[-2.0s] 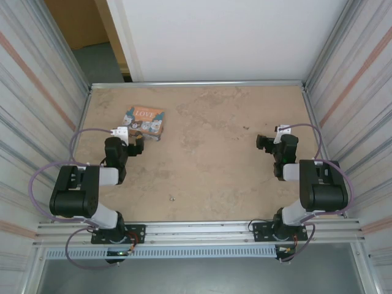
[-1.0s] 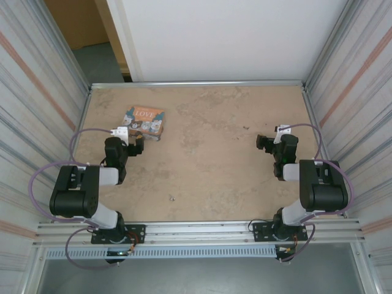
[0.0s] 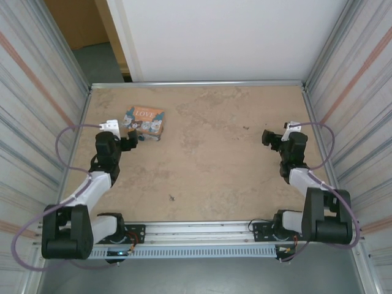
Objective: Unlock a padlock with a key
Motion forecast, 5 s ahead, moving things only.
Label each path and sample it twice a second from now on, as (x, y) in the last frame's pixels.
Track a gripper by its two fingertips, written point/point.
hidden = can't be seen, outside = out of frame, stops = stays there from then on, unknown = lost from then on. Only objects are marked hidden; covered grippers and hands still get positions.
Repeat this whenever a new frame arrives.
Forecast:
orange LOVE tin box: (145, 123) (145, 123) (145, 123) (145, 123) (145, 123) (145, 123) (147, 124) (160, 128) (184, 138) (194, 144) (196, 145)
small blue padlock: (141, 138) (141, 138) (141, 138) (141, 138) (141, 138) (141, 138) (143, 138) (154, 141) (177, 151) (189, 159) (192, 160)
robot's left gripper: (106, 132)/(128, 128) (105, 143)/(127, 136) (115, 147)/(134, 137) (112, 128)/(130, 118) (112, 114)/(130, 105) (121, 114)/(137, 107) (126, 116)/(135, 113) (142, 116)/(151, 116) (165, 126)/(175, 126) (176, 133)/(186, 132) (171, 126)/(186, 125)
robot's right gripper: (269, 129)/(290, 133) (269, 132)/(289, 139) (256, 144)/(272, 151) (253, 148)/(269, 154) (253, 149)/(270, 155) (254, 150)/(271, 156) (254, 151)/(272, 157) (255, 151)/(272, 157) (255, 152)/(272, 159) (254, 153)/(271, 159) (252, 150)/(269, 156)

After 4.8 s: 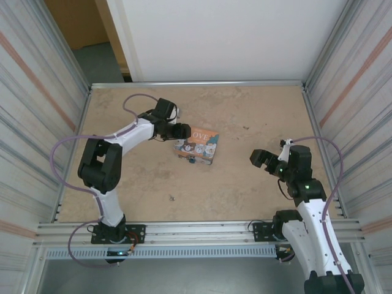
robot's left gripper: (176, 133)/(188, 132) (157, 128)/(173, 126) (143, 149)/(158, 144) (136, 167)/(153, 160) (132, 176)/(148, 167) (126, 180)/(143, 171) (124, 182)/(141, 172) (123, 182)/(141, 171) (122, 182)/(140, 172) (122, 182)/(139, 172) (137, 166)/(149, 161)
robot's right gripper: (253, 152)/(271, 159) (246, 151)/(263, 156) (229, 161)/(245, 163) (213, 176)/(231, 174) (193, 191)/(208, 185) (180, 199)/(188, 195) (171, 200)/(177, 197) (169, 200)/(174, 197) (169, 200)/(173, 198) (171, 198)/(171, 198) (175, 178)/(175, 178)

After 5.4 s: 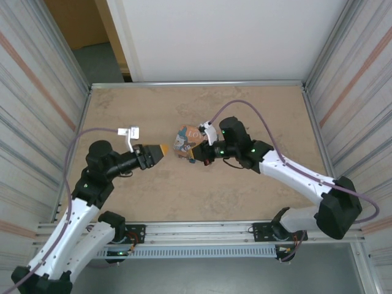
robot's left gripper: (159, 144)/(166, 144) (182, 138)/(186, 142) (186, 140)/(189, 143) (188, 141)/(188, 141) (188, 138)/(188, 138) stops
robot's right gripper: (189, 151)/(189, 151) (194, 149)/(194, 149) (192, 150)/(192, 150) (191, 150)/(191, 150) (193, 148)/(195, 143) (190, 148)/(192, 144) stops

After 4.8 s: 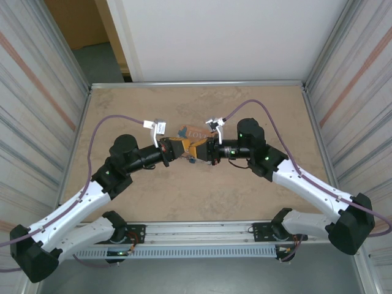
small silver key: (187, 148) (189, 148) (193, 148) (198, 150) (202, 152) (204, 153) (205, 153) (205, 153) (205, 153) (206, 153) (210, 161)
robot's left gripper: (186, 138)/(186, 138) (186, 138)/(186, 138) (176, 136)/(184, 140) (164, 156)/(178, 158) (170, 161)/(186, 163) (176, 161)/(191, 161) (181, 158)/(194, 158) (188, 155)/(197, 156) (194, 156)/(201, 157) stops
robot's right gripper: (190, 148)/(190, 147) (191, 146)/(192, 146) (196, 147)/(196, 147) (201, 150)/(201, 150) (205, 150)/(205, 150) (207, 153)/(207, 153) (207, 153)/(208, 153) (208, 153)/(208, 153) (208, 153)/(208, 153) (209, 153)/(209, 153) (215, 151)/(215, 151)

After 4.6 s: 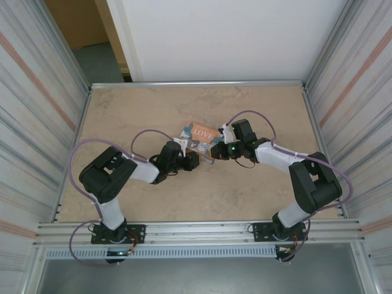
small silver key: (206, 153) (211, 163) (215, 172) (213, 175) (209, 173) (207, 170) (206, 167) stops
robot's right gripper: (209, 153)/(209, 153) (217, 155)/(217, 155) (219, 175)/(219, 175) (215, 174)/(215, 174) (210, 174)/(210, 174) (207, 172)/(207, 172) (209, 168)/(209, 168) (206, 167)/(206, 167) stops

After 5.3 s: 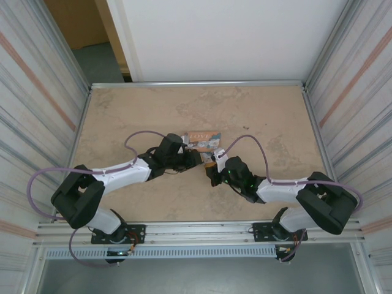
orange LOVE tin box: (203, 146) (198, 141) (197, 141) (200, 145) (201, 146) (200, 146) stops
small silver key: (205, 164) (200, 157) (200, 157) (204, 163) (206, 167) (205, 170) (202, 171) (201, 171) (200, 170) stops
robot's left gripper: (199, 159)/(202, 157) (196, 154)/(199, 153) (195, 154)/(198, 152) (200, 159)/(203, 158) (201, 165)/(209, 161) (190, 163)/(199, 158) (181, 169)/(188, 165) (185, 169)/(189, 164) (190, 171)/(193, 166) (193, 171)/(196, 167) (194, 168)/(196, 163)
robot's right gripper: (205, 165)/(205, 165) (200, 158)/(200, 158) (199, 158)/(199, 158) (203, 164)/(204, 164) (206, 170)/(206, 170) (205, 170)/(205, 170) (203, 172)/(203, 172) (201, 172)/(201, 172) (200, 172)/(200, 172) (199, 171)/(199, 171) (197, 170)/(197, 170)

